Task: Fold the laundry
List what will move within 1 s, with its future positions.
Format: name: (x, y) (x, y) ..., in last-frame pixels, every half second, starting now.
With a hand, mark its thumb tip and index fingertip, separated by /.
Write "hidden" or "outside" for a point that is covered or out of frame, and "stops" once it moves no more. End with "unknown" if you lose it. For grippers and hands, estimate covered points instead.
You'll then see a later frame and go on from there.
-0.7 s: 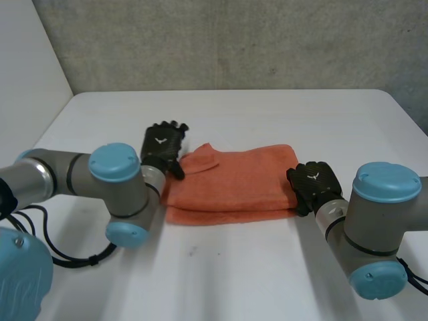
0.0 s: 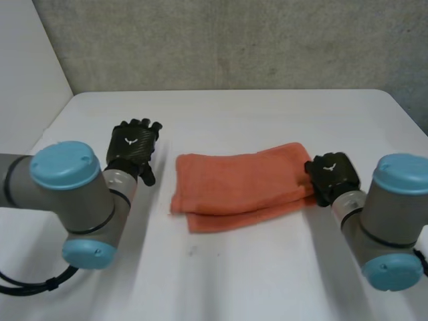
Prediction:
orange towel: (241, 187) (230, 183) (228, 195)
left hand: (151, 183)/(160, 126) (142, 183)/(151, 119) (193, 162)/(203, 93)
right hand: (314, 194)/(307, 171) (195, 205)/(180, 184) (243, 167)/(227, 104)

